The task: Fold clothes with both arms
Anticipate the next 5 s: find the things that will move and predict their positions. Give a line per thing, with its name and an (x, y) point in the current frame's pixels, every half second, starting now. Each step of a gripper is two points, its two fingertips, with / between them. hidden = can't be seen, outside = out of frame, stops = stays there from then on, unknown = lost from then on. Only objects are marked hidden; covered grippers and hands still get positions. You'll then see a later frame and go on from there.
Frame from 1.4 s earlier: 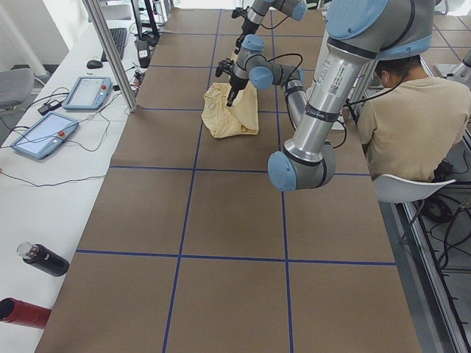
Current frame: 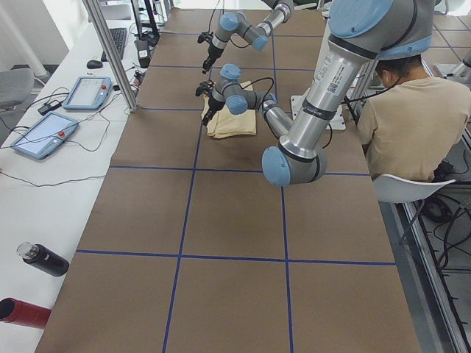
pale yellow shirt: (229, 110) (229, 110) (229, 110) (229, 110) (228, 110) (225, 113) (216, 119) (207, 124) (201, 128) stops
robot's left gripper: (205, 125)/(210, 118) (222, 130)/(231, 118) (245, 133)/(251, 121) (250, 135)/(254, 125) (252, 134)/(254, 127) (249, 130)/(249, 130) (219, 141)/(219, 141) (170, 142)/(170, 141) (152, 136)/(157, 134) (155, 139)/(169, 131) (160, 141)/(174, 133)
robot's right gripper: (203, 73)/(207, 70) (208, 66)/(213, 59) (209, 64)/(214, 58) (209, 64)/(213, 58) (209, 64)/(213, 58) (209, 64)/(213, 58) (209, 64)/(213, 58) (209, 65)/(213, 58) (209, 65)/(213, 59) (202, 76)/(210, 71) (202, 94)/(210, 88)

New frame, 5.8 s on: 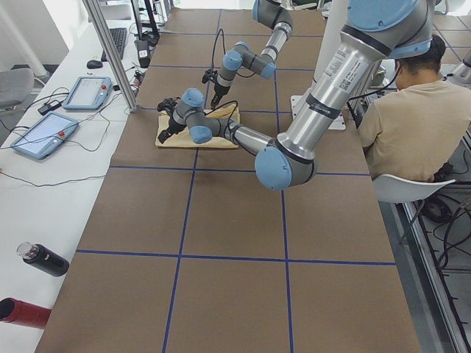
pale yellow shirt: (199, 128) (199, 128) (199, 128) (207, 123) (217, 117) (225, 111) stops
robot's right gripper: (213, 109)/(216, 105) (215, 109)/(217, 106) (219, 112)/(221, 109) (222, 108)/(222, 108) (238, 92)/(238, 92) (244, 91)/(245, 88) (231, 91)/(235, 84) (231, 101)/(232, 95) (235, 102)/(234, 98) (235, 101)/(234, 98) (231, 94)/(230, 94)

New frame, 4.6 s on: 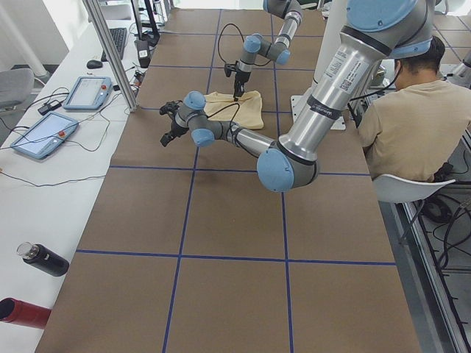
robot's left gripper: (164, 145)/(178, 137) (165, 145)/(178, 137) (166, 145)/(179, 136) (173, 140)/(185, 130) (213, 131)/(221, 117) (245, 129)/(249, 115) (258, 126)/(260, 117) (259, 128)/(261, 120) (259, 128)/(261, 121) (259, 126)/(260, 123) (259, 124)/(259, 124)
robot's right gripper: (235, 100)/(234, 99) (230, 91)/(230, 91) (234, 85)/(234, 84) (231, 85)/(233, 78) (233, 73)/(235, 67) (235, 69)/(238, 63) (235, 69)/(238, 63) (235, 70)/(238, 64) (235, 70)/(238, 64) (235, 70)/(238, 64) (238, 74)/(241, 68)

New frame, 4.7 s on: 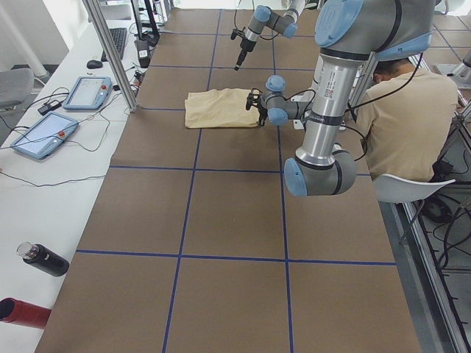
pale yellow shirt: (224, 109) (224, 109) (224, 109) (224, 109) (224, 109) (224, 109) (224, 109) (223, 109) (223, 108) (227, 107) (233, 105)
robot's left gripper: (259, 125)/(259, 124) (259, 124)/(259, 123) (259, 123)/(259, 123) (259, 123)/(259, 122) (259, 123)/(259, 122) (259, 123)/(259, 122) (259, 122)/(259, 122) (259, 122)/(259, 121) (259, 121)/(259, 121) (259, 120)/(259, 120) (264, 109)/(264, 108)
robot's right gripper: (236, 71)/(238, 65) (243, 80)/(246, 75) (249, 91)/(252, 84) (251, 98)/(255, 90) (254, 101)/(257, 93) (255, 104)/(258, 95) (255, 104)/(258, 96) (254, 103)/(256, 100) (255, 101)/(255, 101) (255, 100)/(255, 100) (258, 91)/(258, 91)

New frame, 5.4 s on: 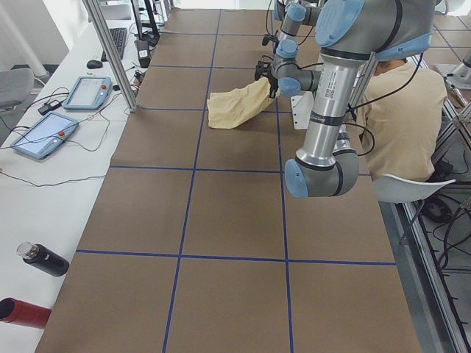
pale yellow shirt: (238, 104) (239, 106) (237, 107) (233, 107) (231, 107) stops
robot's left gripper: (270, 97)/(270, 96) (268, 100)/(268, 100) (245, 102)/(245, 102) (223, 108)/(223, 108) (216, 117)/(218, 114) (206, 120)/(215, 110) (195, 125)/(206, 115) (173, 143)/(189, 134) (157, 183)/(176, 172) (160, 210)/(178, 195) (172, 235)/(186, 213)
robot's right gripper: (270, 79)/(270, 79) (269, 78)/(269, 77) (245, 79)/(246, 78) (226, 82)/(226, 82) (213, 90)/(214, 89) (209, 91)/(214, 85) (210, 88)/(216, 81) (209, 50)/(212, 42) (219, 19)/(219, 10) (236, 4)/outside (245, 2)/outside

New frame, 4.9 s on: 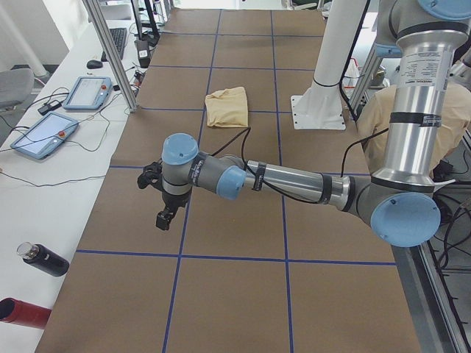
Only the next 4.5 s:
robot's left gripper: (167, 229)/(182, 208) (192, 256)/(204, 232) (198, 259)/(210, 235) (206, 265)/(218, 240) (208, 263)/(220, 238) (211, 265)/(222, 240) (212, 267)/(223, 242) (214, 270)/(224, 245) (215, 272)/(225, 246) (218, 274)/(228, 248)

